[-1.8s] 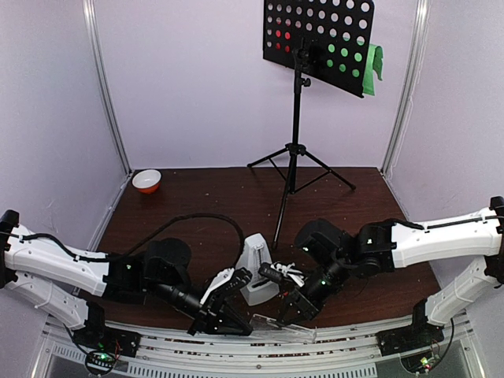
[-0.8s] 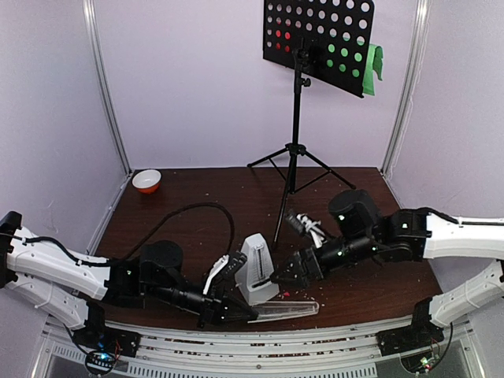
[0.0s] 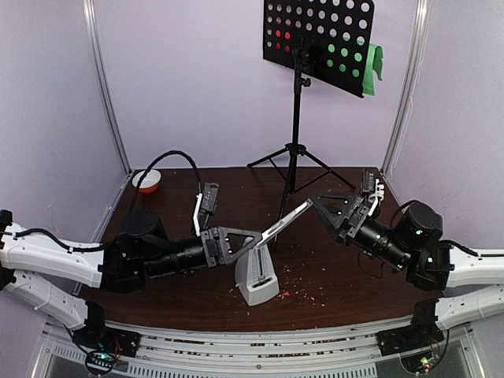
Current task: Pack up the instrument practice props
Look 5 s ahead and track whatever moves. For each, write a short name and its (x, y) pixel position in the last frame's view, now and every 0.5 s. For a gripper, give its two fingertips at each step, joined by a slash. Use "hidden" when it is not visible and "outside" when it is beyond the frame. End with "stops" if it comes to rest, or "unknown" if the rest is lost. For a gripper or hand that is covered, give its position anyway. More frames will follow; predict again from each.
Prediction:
clear plastic metronome cover: (282, 225) (285, 210) (291, 210) (296, 210) (296, 236) (283, 267) (269, 271) (265, 271) stops
left gripper: (260, 239)/(261, 235) (262, 225)/(263, 221) (268, 222)/(269, 218) (267, 212)/(268, 208) (253, 214)/(253, 209) (252, 231)/(250, 226) stops
right gripper: (310, 198)/(317, 195) (289, 195)/(295, 191) (284, 191)/(290, 186) (289, 190)/(294, 187) (283, 223)/(290, 222) (265, 261)/(276, 263) (252, 264)/(265, 267) (248, 264)/(262, 268) stops

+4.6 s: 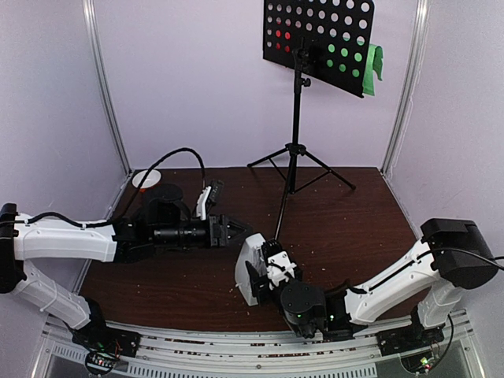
left gripper: (252, 232)/(250, 227) (250, 233)/(249, 228) (251, 233)/(249, 229) (251, 234)/(250, 229) (248, 235)/(246, 230) (245, 236)/(243, 231) (242, 236)/(241, 231) (242, 233)/(240, 228) (245, 233)/(244, 229) (256, 243)/(253, 236) (264, 254)/(259, 244)
right gripper: (247, 261)/(261, 266) (247, 261)/(261, 266) (246, 263)/(260, 267) (244, 266)/(258, 267) (239, 267)/(254, 265) (233, 267)/(249, 264) (232, 263)/(249, 260) (248, 248)/(262, 250) (259, 249)/(269, 249) (267, 262)/(277, 262) (273, 266)/(285, 266)

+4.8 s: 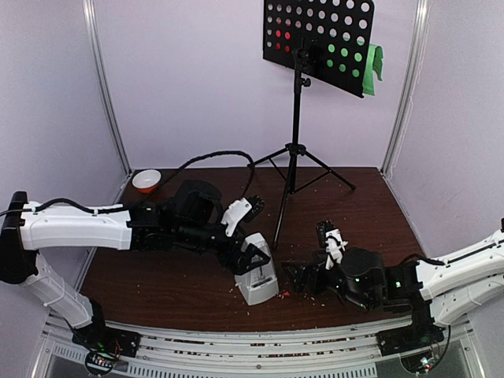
left gripper: (269, 259)/(261, 247) (255, 241)/(254, 235) (250, 241)/(251, 236) (251, 239)/(252, 235) (250, 240)/(251, 236) (251, 241)/(251, 236) (252, 240)/(252, 235) (253, 241)/(254, 236) (258, 246)/(258, 240) (267, 251)/(262, 242) (266, 253)/(260, 242)
right gripper: (283, 266)/(293, 265) (250, 266)/(265, 267) (246, 265)/(261, 266) (246, 264)/(262, 266) (247, 267)/(262, 268) (248, 268)/(263, 269) (248, 268)/(263, 270) (249, 268)/(263, 270) (251, 268)/(266, 270) (268, 268)/(280, 272) (298, 265)/(307, 269)

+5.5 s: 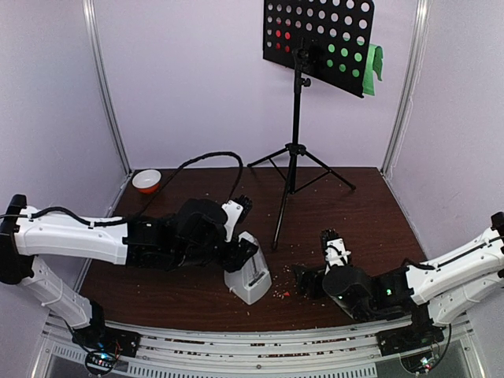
clear plastic metronome cover: (254, 264) (254, 268) (254, 267) (255, 265) (264, 254) (270, 251) (275, 252) (277, 245) stops
white metronome: (247, 270) (247, 274) (247, 273) (248, 272) (254, 264) (257, 262) (262, 264) (265, 257) stops
left gripper: (257, 249)/(250, 240) (256, 250)/(249, 243) (236, 253)/(237, 246) (243, 258)/(243, 252) (255, 249)/(252, 241) (265, 251)/(258, 240) (266, 249)/(261, 238) (268, 237)/(262, 228) stops
right gripper: (294, 268)/(303, 269) (275, 282)/(286, 282) (247, 307)/(261, 307) (248, 297)/(262, 297) (281, 281)/(291, 282) (291, 275)/(300, 275) (284, 282)/(295, 282) (264, 293)/(279, 292) (257, 288)/(273, 287) (263, 289)/(276, 284) (270, 286)/(282, 284)

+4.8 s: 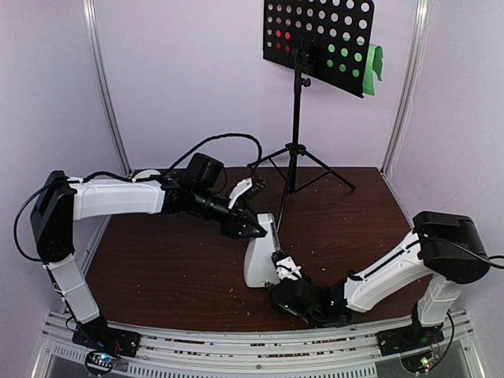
clear plastic metronome cover: (276, 241) (275, 249) (273, 252) (275, 254) (287, 256) (318, 255) (354, 247) (369, 238) (369, 234) stops
white metronome: (264, 254) (262, 259) (262, 261) (264, 263) (277, 264) (310, 263) (348, 255) (364, 246) stops
left gripper: (266, 234)/(261, 224) (265, 244)/(261, 233) (244, 236)/(238, 212) (208, 218)/(200, 201) (186, 206)/(175, 194) (185, 204)/(175, 195) (184, 203)/(175, 195) (184, 203)/(175, 196) (216, 183)/(214, 178) (271, 188)/(269, 180) (288, 191)/(286, 182)
right gripper: (267, 286)/(279, 283) (276, 287)/(289, 287) (268, 244)/(279, 241) (259, 250)/(274, 242) (267, 252)/(286, 243) (305, 246)/(324, 242) (342, 239)/(361, 235) (349, 236)/(371, 230) (349, 206)/(355, 189) (366, 197)/(369, 183) (387, 192)/(385, 176)

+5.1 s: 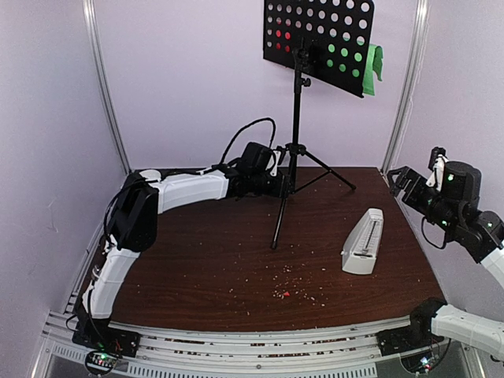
black tripod music stand: (306, 110) (307, 109) (295, 113) (297, 119) (298, 128) (279, 132) (265, 134) (265, 134) (263, 135) (253, 146) (261, 144)
green paper sheet: (354, 66) (356, 66) (344, 68) (348, 76) (356, 86) (333, 89) (314, 91) (315, 91) (314, 92) (308, 104) (322, 103)
red paper sheet: (296, 49) (298, 49) (290, 50) (294, 52) (301, 55) (287, 56) (273, 57) (273, 57) (272, 57) (263, 63) (297, 72)
left gripper: (290, 191)/(287, 182) (287, 190)/(285, 183) (275, 194)/(273, 188) (267, 205)/(266, 199) (262, 219)/(261, 214) (242, 227)/(240, 221) (218, 227)/(215, 222) (193, 217)/(192, 212) (181, 214)/(180, 209) (177, 211)/(176, 206) (170, 207)/(169, 202)
right gripper: (392, 191)/(388, 173) (388, 199)/(384, 183) (356, 190)/(346, 172) (309, 177)/(300, 158) (278, 175)/(273, 156) (277, 196)/(267, 177) (279, 208)/(265, 188) (256, 190)/(248, 172) (243, 183)/(234, 169) (236, 198)/(227, 184) (241, 207)/(242, 192)

